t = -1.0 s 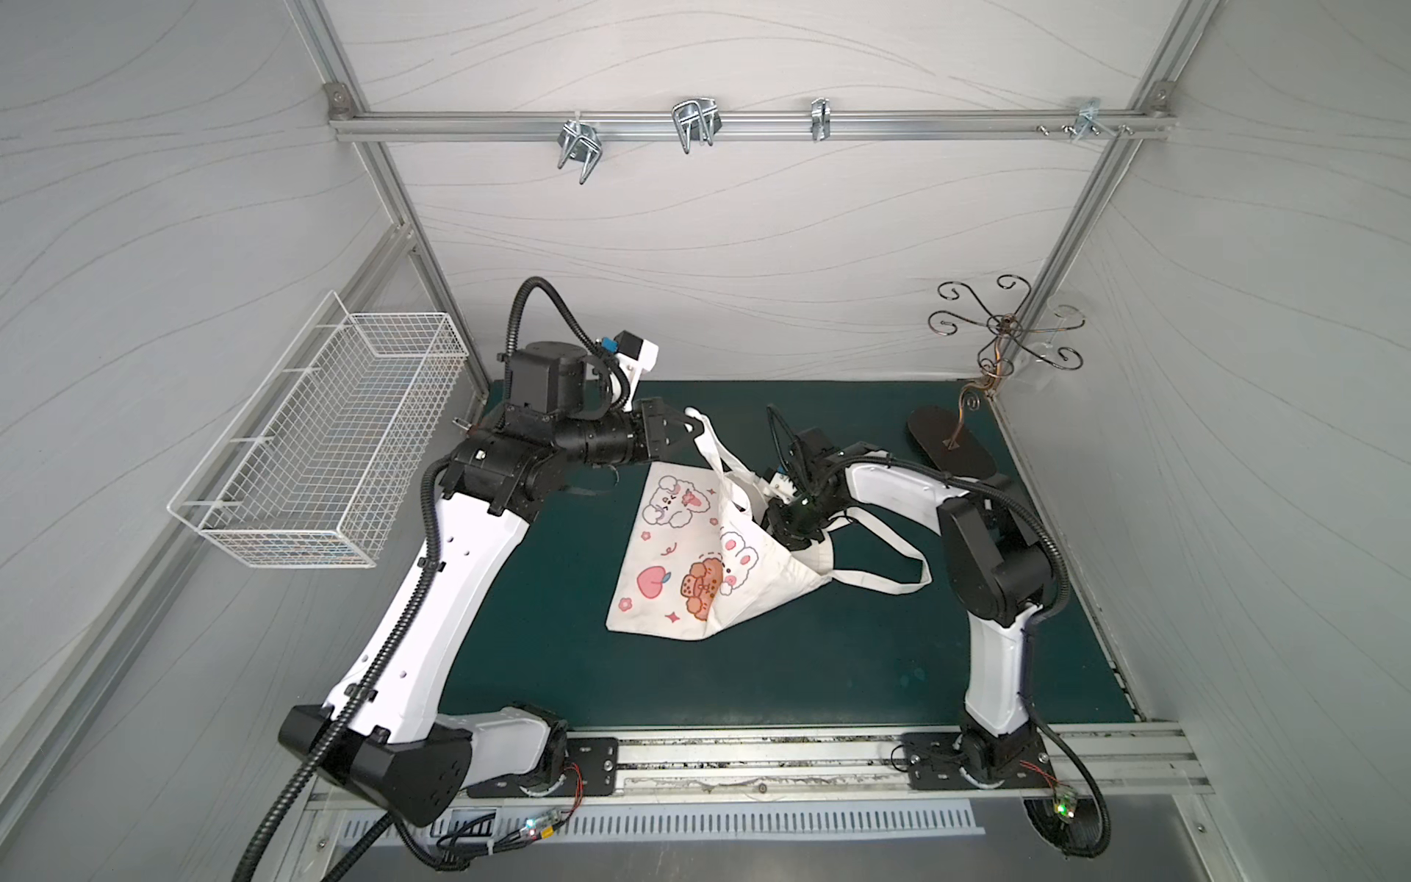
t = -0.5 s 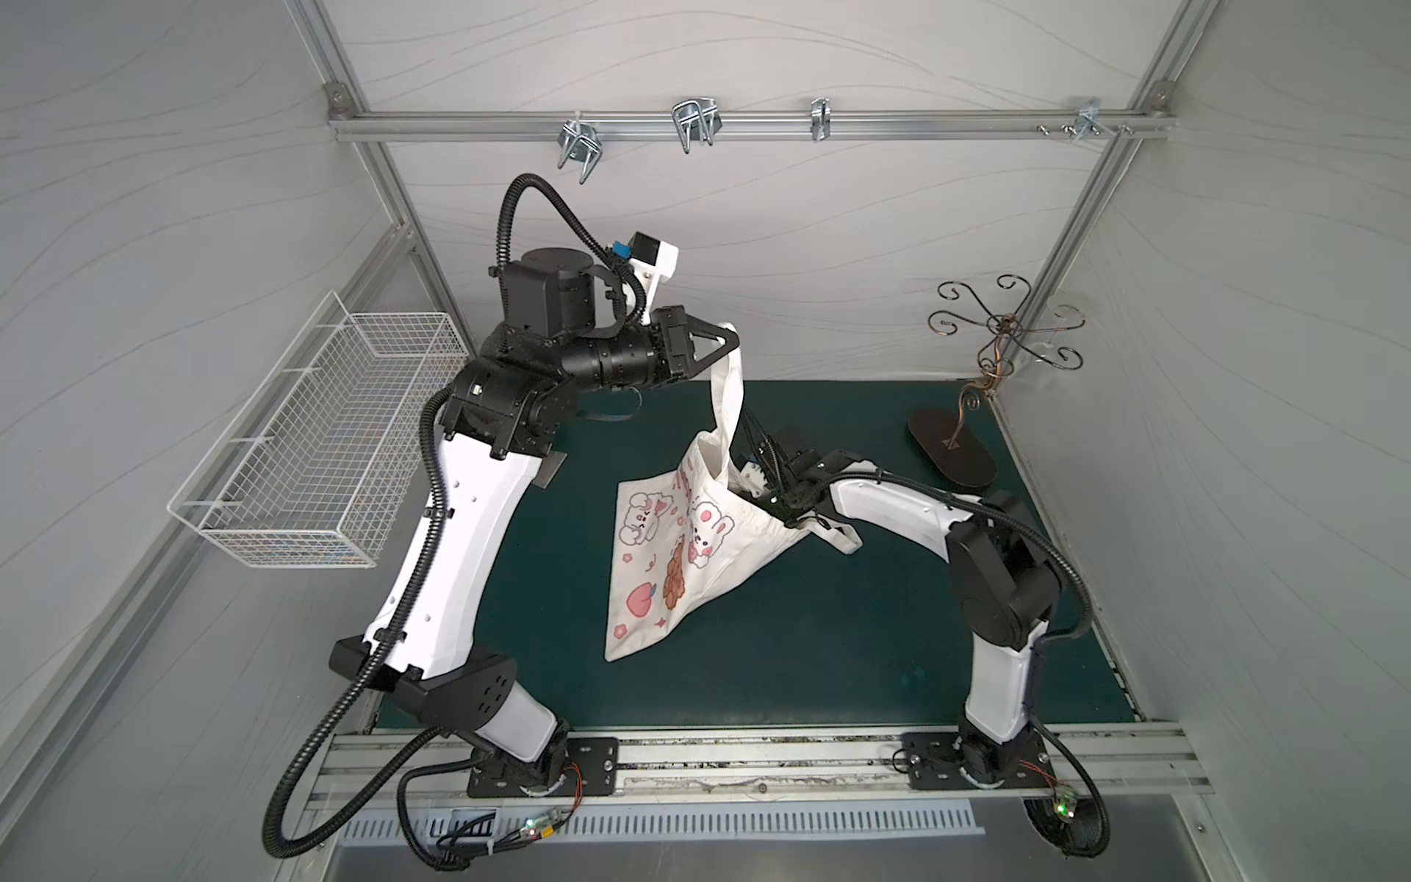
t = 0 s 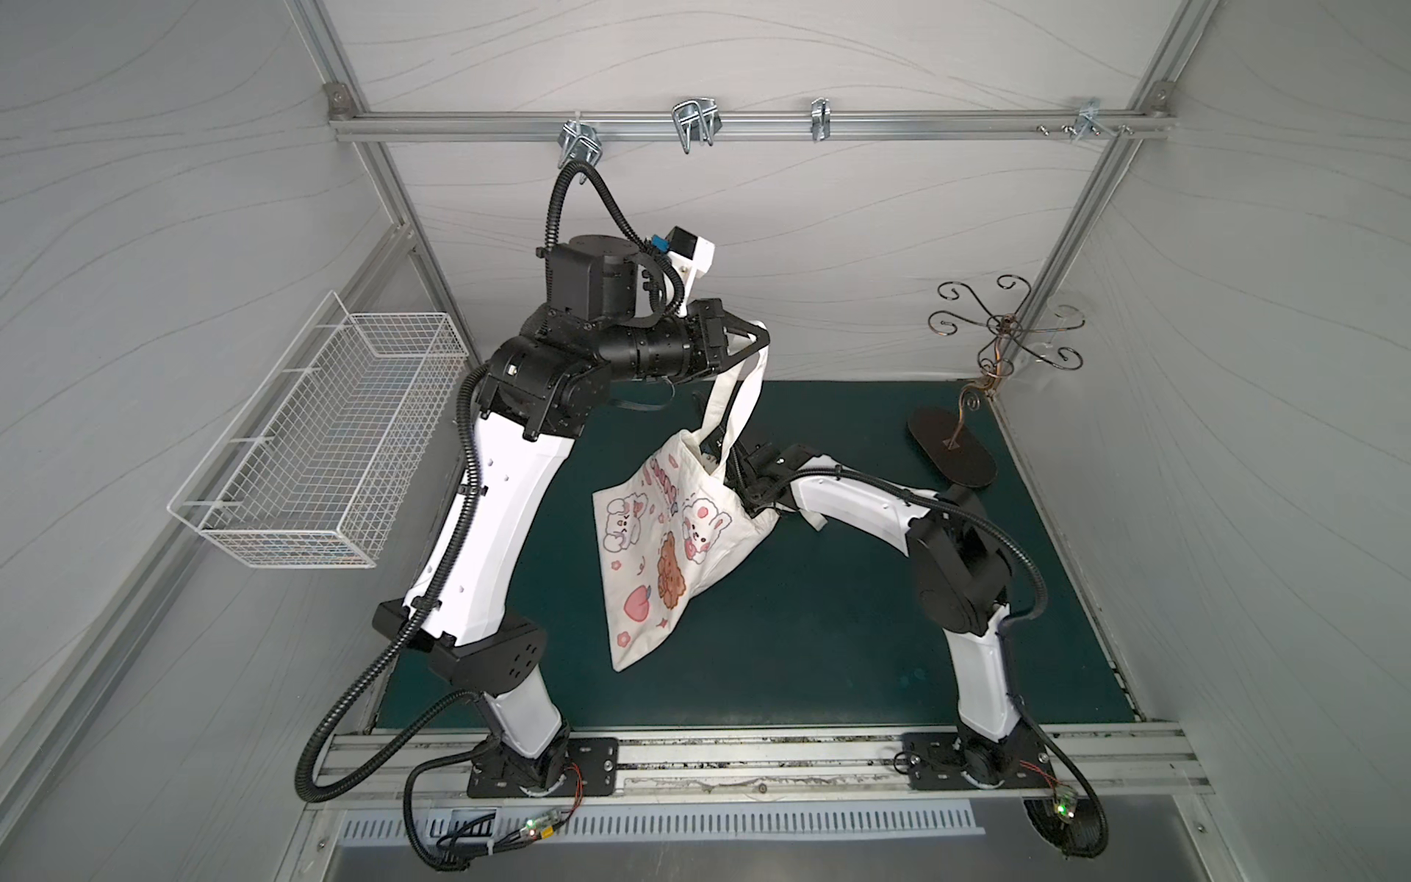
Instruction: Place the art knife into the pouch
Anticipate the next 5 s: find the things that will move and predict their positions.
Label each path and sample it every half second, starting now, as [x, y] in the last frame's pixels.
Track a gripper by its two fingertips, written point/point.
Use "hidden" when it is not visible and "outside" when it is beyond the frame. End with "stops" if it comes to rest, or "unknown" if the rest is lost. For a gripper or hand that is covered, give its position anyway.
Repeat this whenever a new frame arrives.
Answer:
white cartoon-print tote bag: [672, 536] [651, 547] [642, 556] [650, 555] [664, 559] [667, 560] [664, 560] [684, 555] [724, 549] [738, 555] [746, 554]
left gripper: [769, 333]/[769, 340] [765, 344]/[765, 350] [765, 351]/[765, 357] [766, 353]/[766, 359] [759, 374]/[759, 381] [740, 384]/[740, 391] [729, 383]/[729, 390] [732, 391]/[732, 398] [739, 423]/[738, 429] [739, 482]/[737, 489] [726, 496]/[721, 512]
right gripper: [714, 485]/[719, 494] [705, 494]/[710, 502] [701, 501]/[705, 509] [728, 499]/[733, 509] [753, 497]/[760, 510] [762, 503]/[771, 516] [760, 524]/[770, 535] [776, 519]/[784, 530] [812, 507]/[819, 518] [826, 516]/[833, 527] [839, 508]/[844, 526]

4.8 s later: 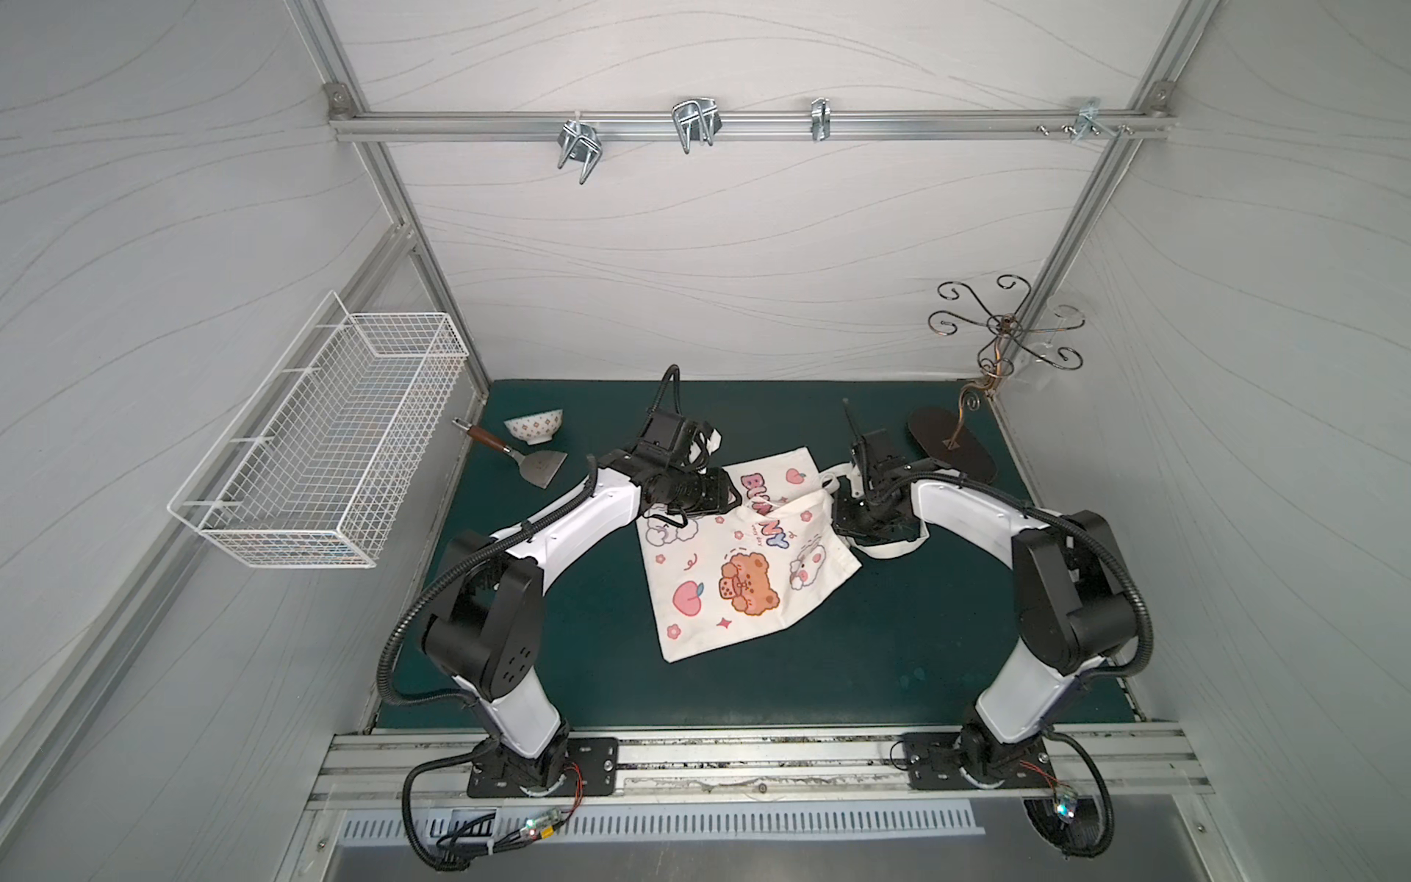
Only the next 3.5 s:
left gripper: [741, 496]/[734, 505] [704, 496]/[701, 523] [657, 513]/[655, 543] [623, 532]/[621, 557] [607, 526]/[605, 552] [611, 527]/[609, 551] [604, 514]/[604, 540] [604, 516]/[604, 540]
right gripper: [833, 518]/[840, 531] [846, 492]/[849, 517] [889, 483]/[887, 511] [918, 484]/[913, 511] [908, 514]/[904, 539] [897, 516]/[893, 540] [884, 509]/[884, 531] [884, 509]/[884, 531]

